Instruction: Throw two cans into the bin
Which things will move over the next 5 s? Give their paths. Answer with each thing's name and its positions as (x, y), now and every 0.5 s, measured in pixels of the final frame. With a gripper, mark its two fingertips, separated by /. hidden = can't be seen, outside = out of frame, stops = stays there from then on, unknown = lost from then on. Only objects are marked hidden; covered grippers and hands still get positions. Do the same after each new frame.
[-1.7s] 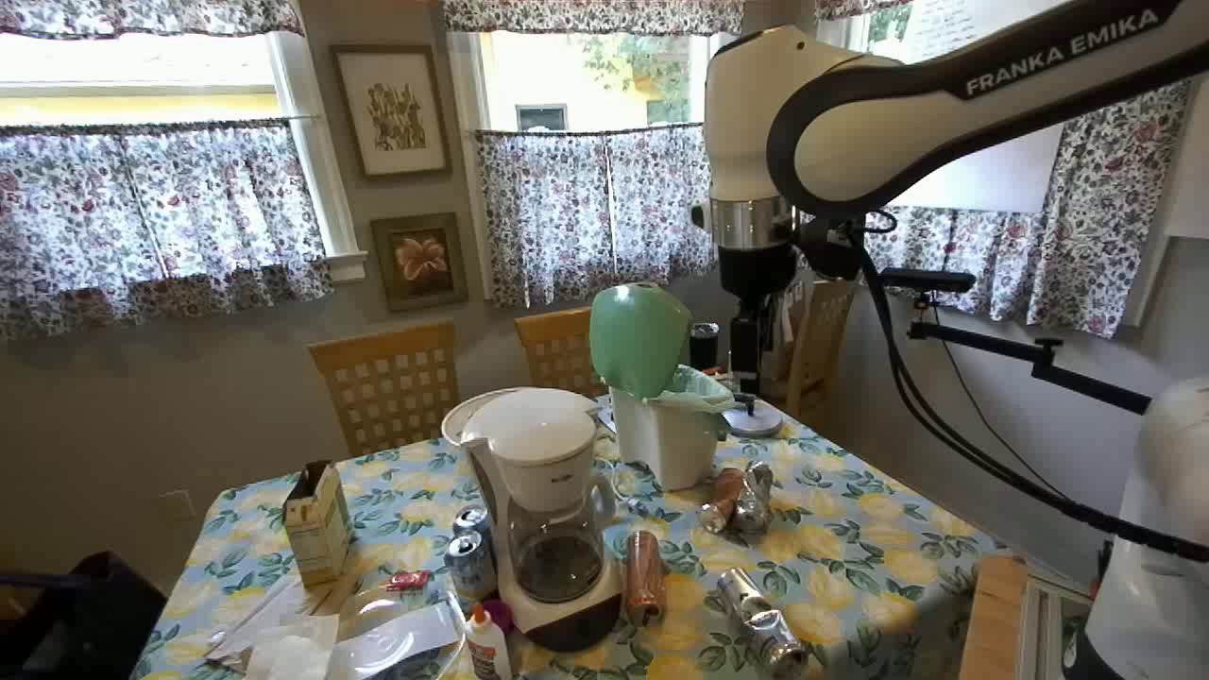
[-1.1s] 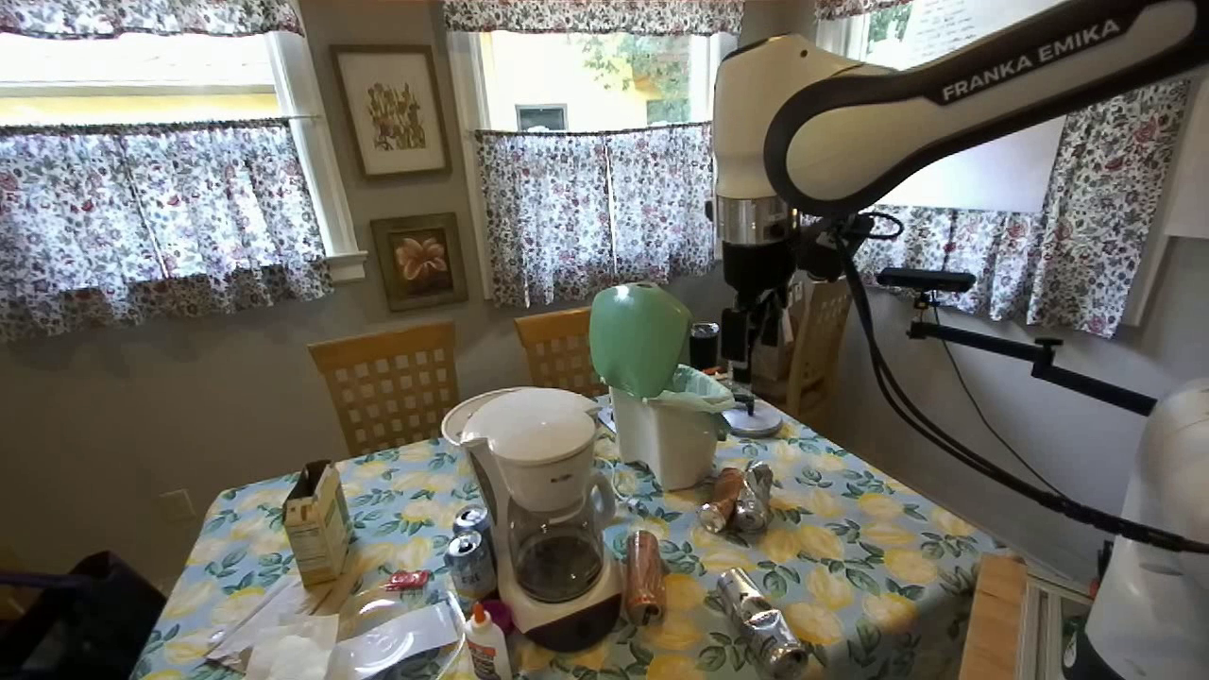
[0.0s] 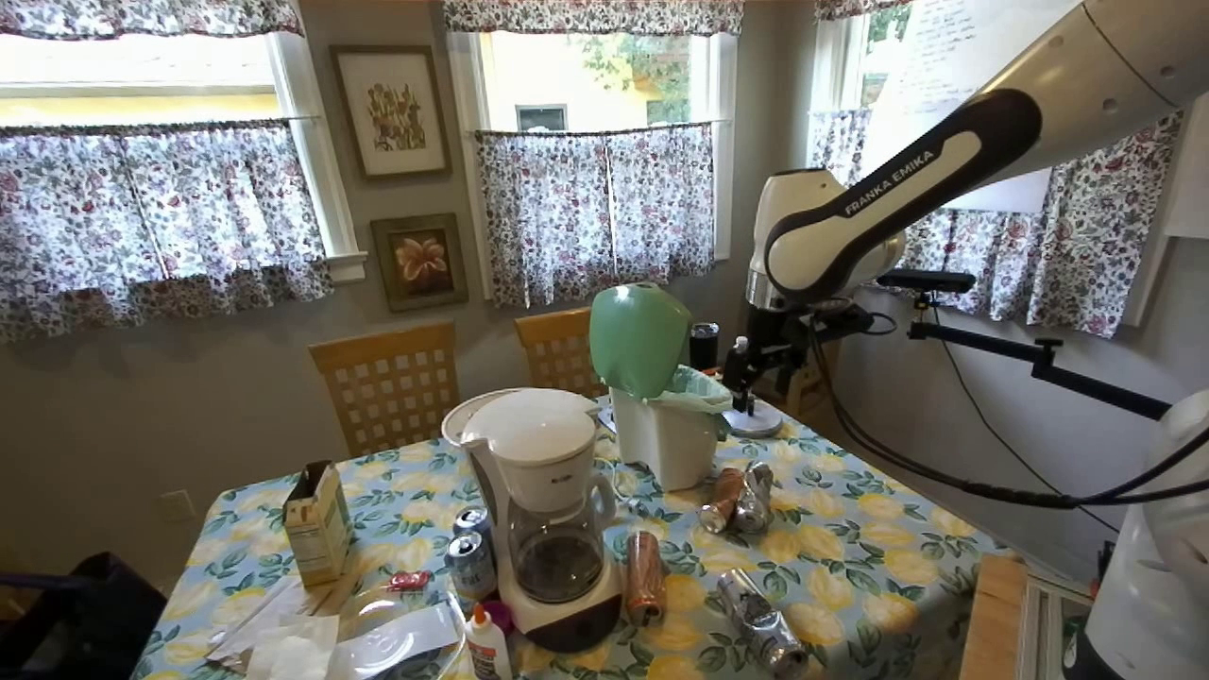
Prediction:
gripper: (781, 392)/(741, 407) (785, 396)/(744, 409) (784, 416)/(739, 423) (778, 440)/(733, 445) (782, 457)/(737, 462) (781, 475)/(736, 479) (772, 481)/(727, 486) (764, 488)/(720, 493) (761, 494)/(717, 500) (756, 496)/(722, 501) (748, 497)/(737, 499)

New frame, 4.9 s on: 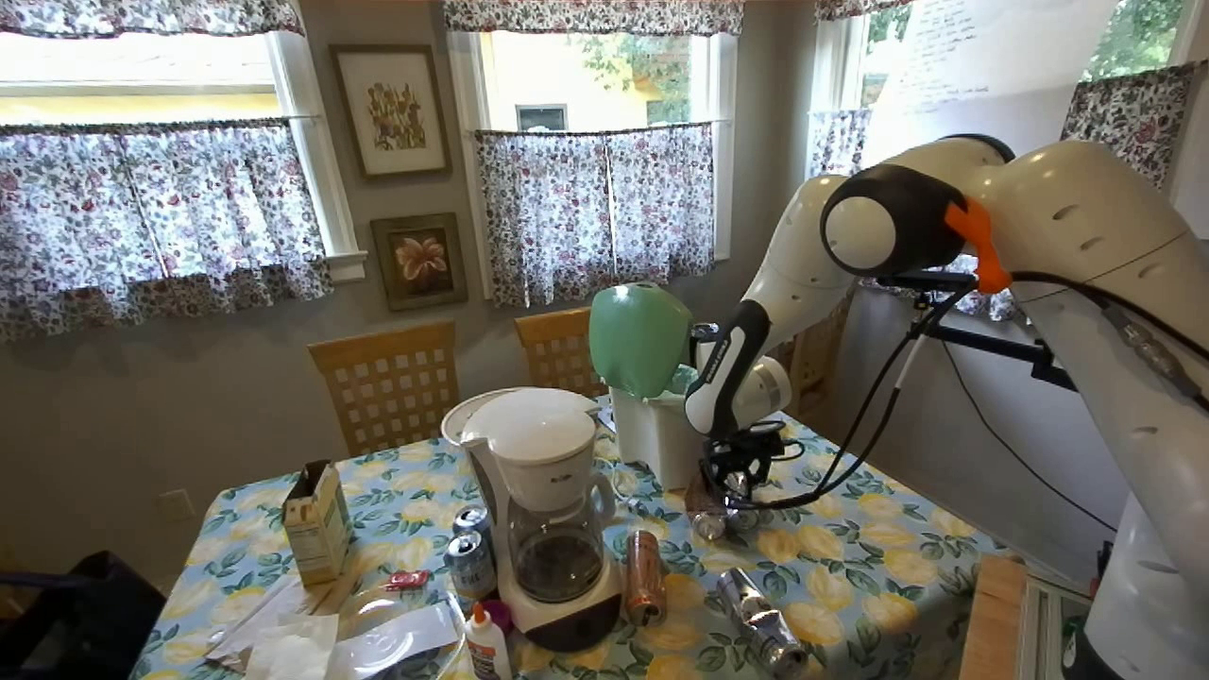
crushed copper can: (707, 506) (696, 508) (686, 510) stops
crushed silver can: (742, 504) (736, 502) (729, 501) stops
gripper: (750, 498)/(733, 500) (747, 498)/(736, 500) (749, 496)/(716, 502) (736, 478)/(693, 485) (729, 475)/(686, 482) (719, 482)/(677, 490) (715, 483)/(674, 493) (709, 488)/(666, 496) (711, 489)/(666, 491) (706, 488)/(660, 484) (724, 493)/(678, 492)

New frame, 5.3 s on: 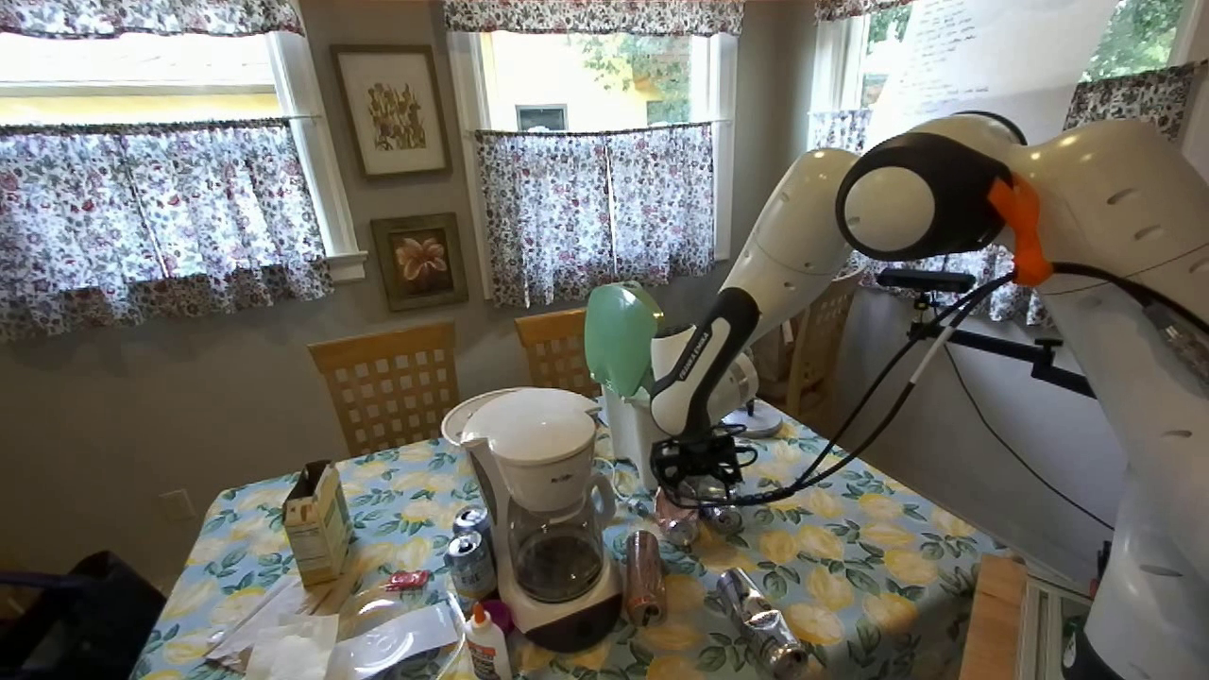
gripper: (728, 498)/(682, 500) (726, 493)/(683, 502) (721, 491)/(679, 504) (709, 496)/(668, 509) (702, 502)/(663, 517) (697, 504)/(665, 517) (688, 506)/(672, 513) (698, 490)/(674, 499) (725, 469)/(688, 482) (752, 464)/(710, 474) (740, 477)/(700, 482)

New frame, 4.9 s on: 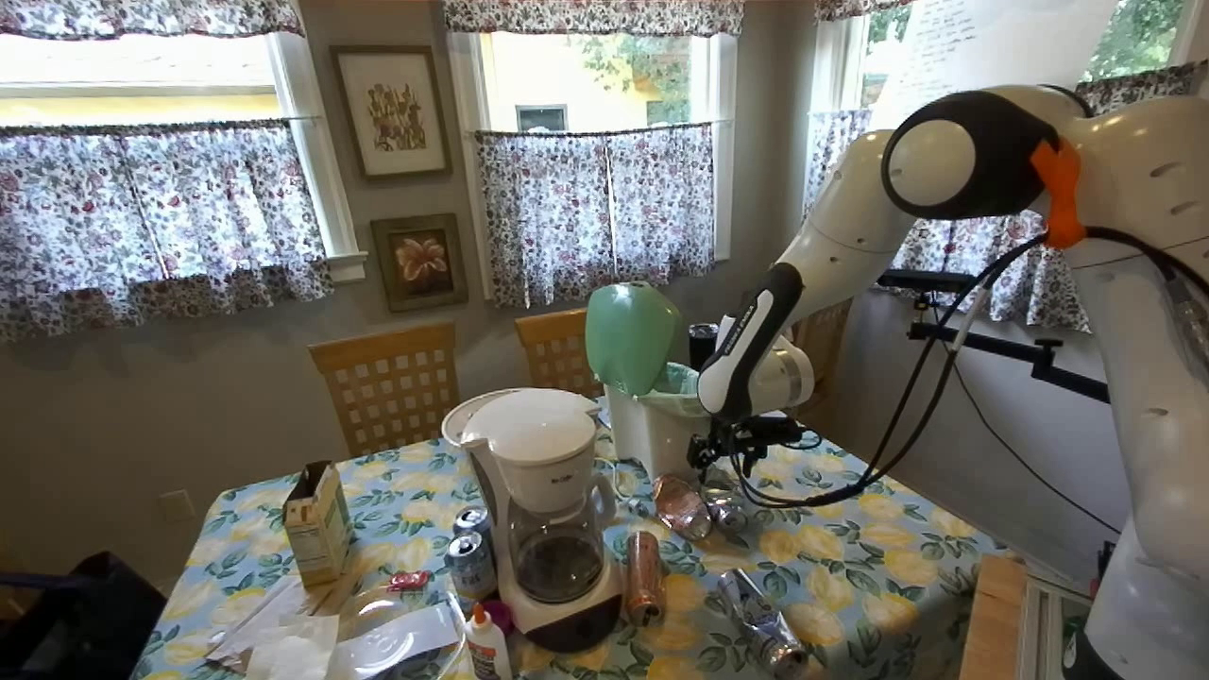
gripper: (745, 474)/(704, 480) (749, 479)/(710, 485) (755, 487)/(717, 494) (744, 489)/(706, 492) (741, 494)/(703, 494) (737, 494)/(699, 494) (728, 492)/(690, 491) (719, 492)/(681, 491) (707, 494)/(669, 494) (704, 498)/(667, 499) (692, 496)/(668, 497)

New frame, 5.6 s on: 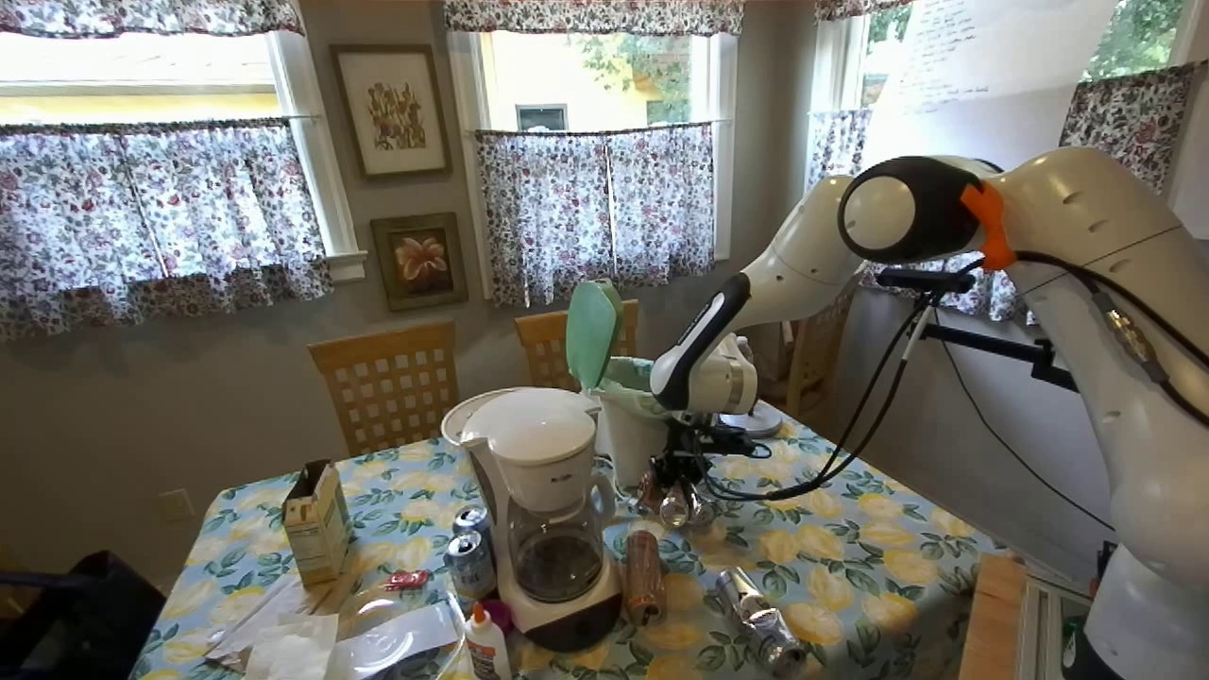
crushed copper can: (663, 501) (661, 499) (663, 501) (672, 494) (694, 473) (711, 440) (712, 402) (705, 379) (696, 358) (687, 341) (679, 338)
crushed silver can: (693, 499) (690, 499) (693, 501) (702, 493) (726, 470) (745, 435) (746, 398) (736, 376) (725, 357) (713, 341) (707, 340)
gripper: (677, 502)/(670, 502) (677, 502)/(670, 502) (685, 504)/(677, 504) (693, 496)/(685, 496) (717, 475)/(708, 476) (729, 437)/(721, 439) (731, 397)/(723, 399) (731, 369)/(723, 370) (716, 352)/(709, 354) (699, 342)/(692, 343) (692, 340)/(685, 341)

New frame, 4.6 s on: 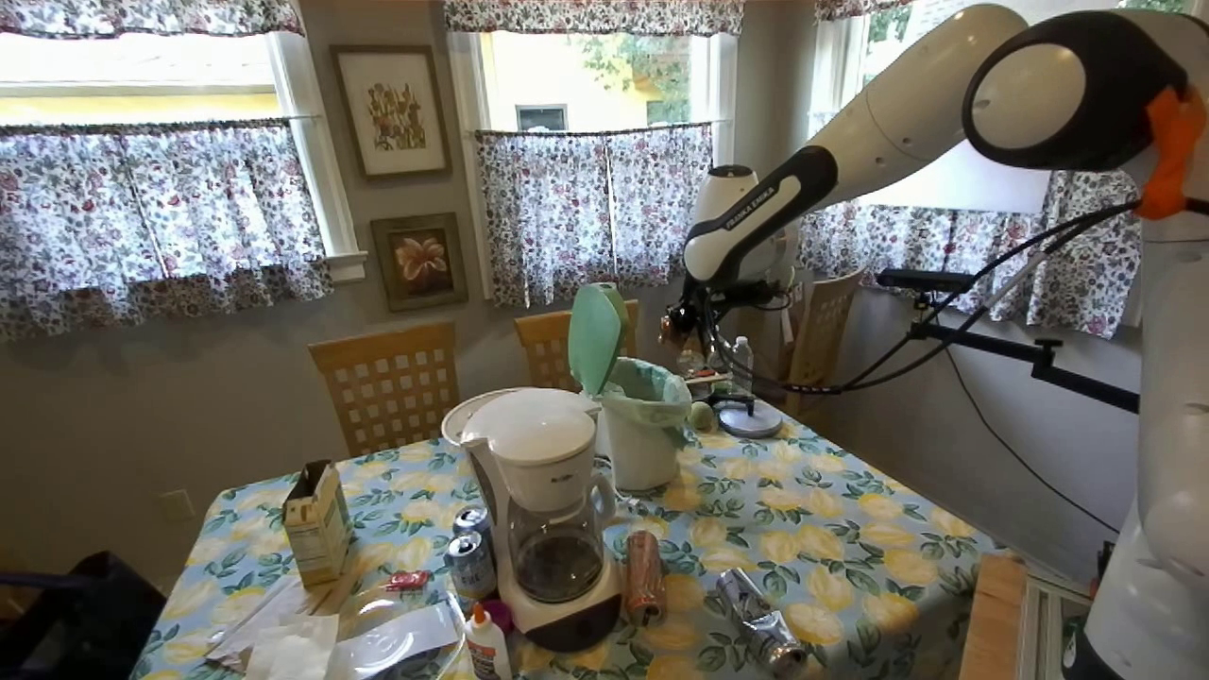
crushed copper can: (684, 340) (678, 338) (678, 340) (671, 344) (658, 349) (646, 354) (639, 361) (637, 368) hidden hidden hidden
crushed silver can: (710, 340) (707, 340) (707, 340) (698, 347) (684, 353) (671, 358) (662, 365) (654, 375) (642, 397) stops
gripper: (696, 340)/(689, 342) (692, 340)/(685, 341) (692, 342)/(685, 343) (685, 346)/(678, 348) (666, 351)/(660, 352) (653, 356)/(646, 357) (646, 359)/(639, 359) (645, 360)/(632, 362) (652, 352)/(621, 355) (667, 353)/(629, 354) (697, 341)/(655, 342)

